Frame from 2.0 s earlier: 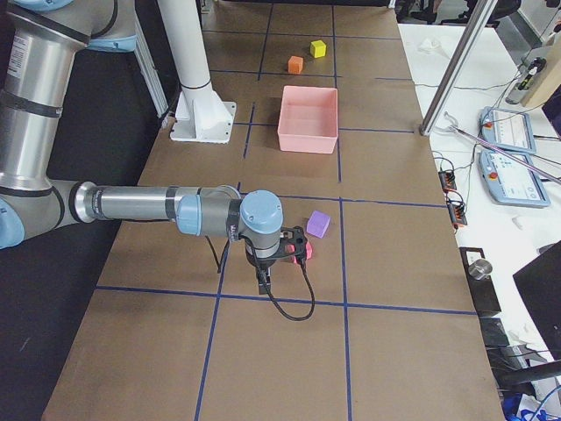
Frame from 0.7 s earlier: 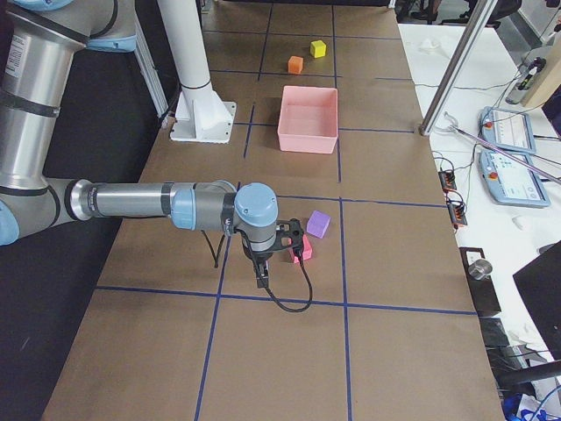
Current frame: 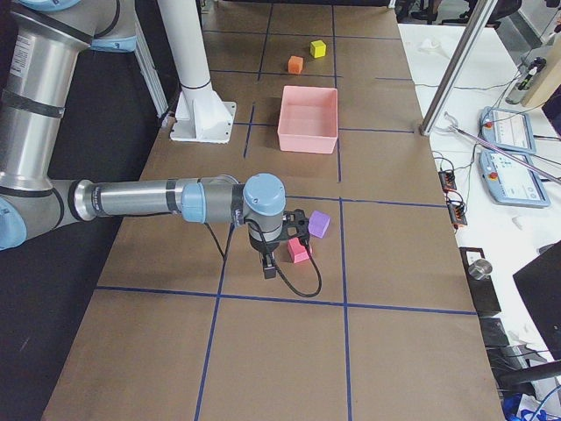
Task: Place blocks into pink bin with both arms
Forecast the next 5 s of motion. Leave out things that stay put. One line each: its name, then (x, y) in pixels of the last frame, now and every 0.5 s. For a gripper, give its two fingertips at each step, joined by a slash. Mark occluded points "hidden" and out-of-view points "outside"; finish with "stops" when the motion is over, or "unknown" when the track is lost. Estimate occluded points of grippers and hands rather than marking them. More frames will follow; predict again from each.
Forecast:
pink-red block: (300, 250) (300, 250) (300, 250) (300, 250) (300, 241) (300, 227) (301, 213) (299, 178) (297, 133) (297, 126) (298, 126)
robot's left gripper: outside outside outside outside outside outside outside (303, 5)/(301, 9) (308, 28)/(304, 33) (308, 43)/(302, 49) (302, 53)/(296, 61)
robot's right gripper: (263, 244)/(267, 273) (279, 229)/(287, 255) (286, 228)/(293, 252) (292, 230)/(303, 252) (296, 233)/(307, 253) (296, 241)/(305, 259) (297, 226)/(304, 240) (299, 164)/(302, 178) (296, 121)/(296, 133) (298, 115)/(296, 126) (298, 114)/(297, 129)

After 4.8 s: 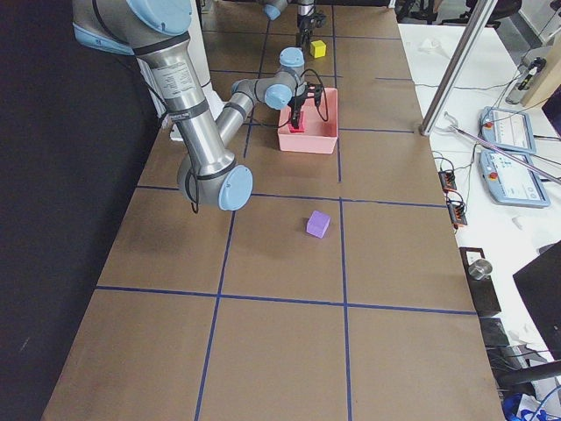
purple block: (318, 224) (318, 224) (318, 224) (318, 224) (318, 224) (318, 224) (318, 224) (318, 224) (318, 224) (317, 224) (318, 174)
orange block: hidden hidden hidden (293, 58) (296, 68) (302, 86) (304, 98) (303, 106) (303, 107) (303, 107) hidden
robot's left gripper: (305, 48)/(299, 55) (300, 57)/(294, 65) (295, 63)/(291, 70) (290, 60)/(288, 65) (297, 63)/(297, 67) (304, 83)/(305, 89) (301, 97)/(301, 104) (299, 98)/(298, 109) (298, 91)/(297, 101) (295, 63)/(293, 71) (302, 45)/(297, 54)
robot's right gripper: (298, 117)/(297, 128) (299, 110)/(297, 127) (305, 117)/(302, 135) (312, 148)/(311, 166) (317, 178)/(316, 197) (321, 202)/(318, 220) (321, 208)/(315, 227) (323, 211)/(315, 229) (323, 215)/(313, 232) (319, 216)/(312, 229) (320, 172)/(315, 185)

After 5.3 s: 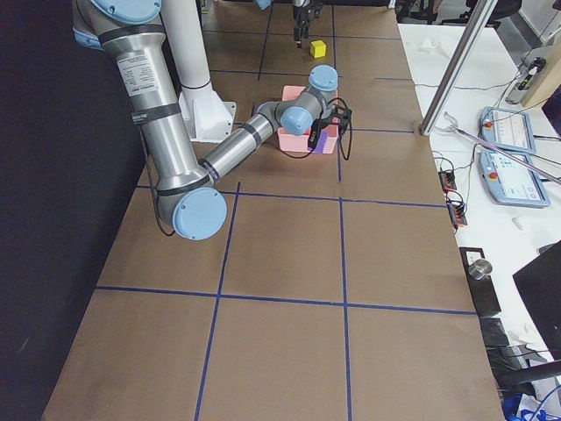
purple block: (319, 141) (310, 129) (302, 116) (296, 108) (296, 112) (297, 116) (297, 117) (297, 117) hidden hidden hidden
robot's left gripper: (305, 39)/(299, 48) (314, 33)/(308, 42) (320, 37)/(313, 45) (324, 41)/(315, 48) (324, 42)/(312, 47) (323, 42)/(310, 47) (323, 42)/(310, 47) (322, 43)/(310, 48) (323, 44)/(310, 49) (321, 48)/(313, 50) (323, 48)/(318, 50)
robot's right gripper: (318, 137)/(313, 150) (299, 103)/(294, 115) (294, 99)/(289, 109) (295, 99)/(289, 112) (296, 91)/(289, 108) (297, 94)/(291, 113) (298, 99)/(291, 117) (300, 117)/(294, 135) (304, 138)/(300, 158) (304, 143)/(301, 163) (305, 147)/(302, 168)

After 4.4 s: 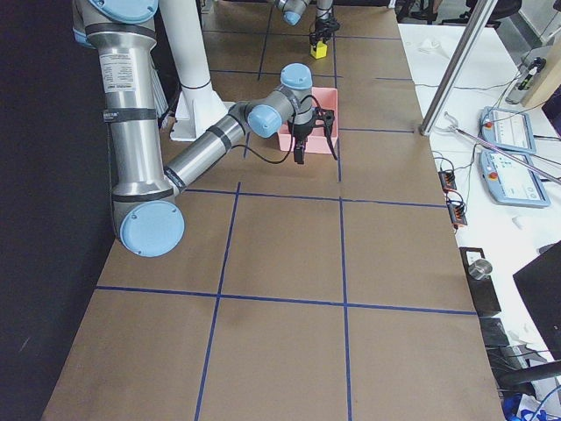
yellow block: (319, 50) (319, 54) (318, 59) (316, 84) (315, 105) (315, 112) (314, 117) stops
robot's left gripper: (321, 47)/(313, 50) (322, 46)/(316, 49) (318, 63)/(316, 65) (313, 90)/(311, 94) (319, 104)/(319, 109) (316, 110)/(315, 115) (314, 110)/(312, 116) (310, 96)/(308, 104) (303, 67)/(299, 72) (301, 28)/(295, 35) outside/(293, 5)
robot's right gripper: (304, 142)/(301, 163) (305, 146)/(302, 167) (306, 153)/(302, 174) (298, 167)/(292, 188) (295, 170)/(289, 192) (293, 171)/(288, 192) (291, 171)/(288, 193) (290, 170)/(286, 192) (294, 179)/(292, 202) (294, 200)/(294, 225) (286, 228)/(287, 256)

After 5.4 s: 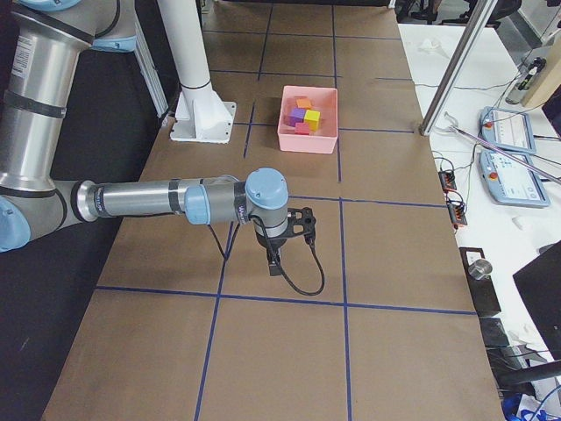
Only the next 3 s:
robot's right gripper: (274, 241)/(276, 270) (262, 245)/(263, 275) stops

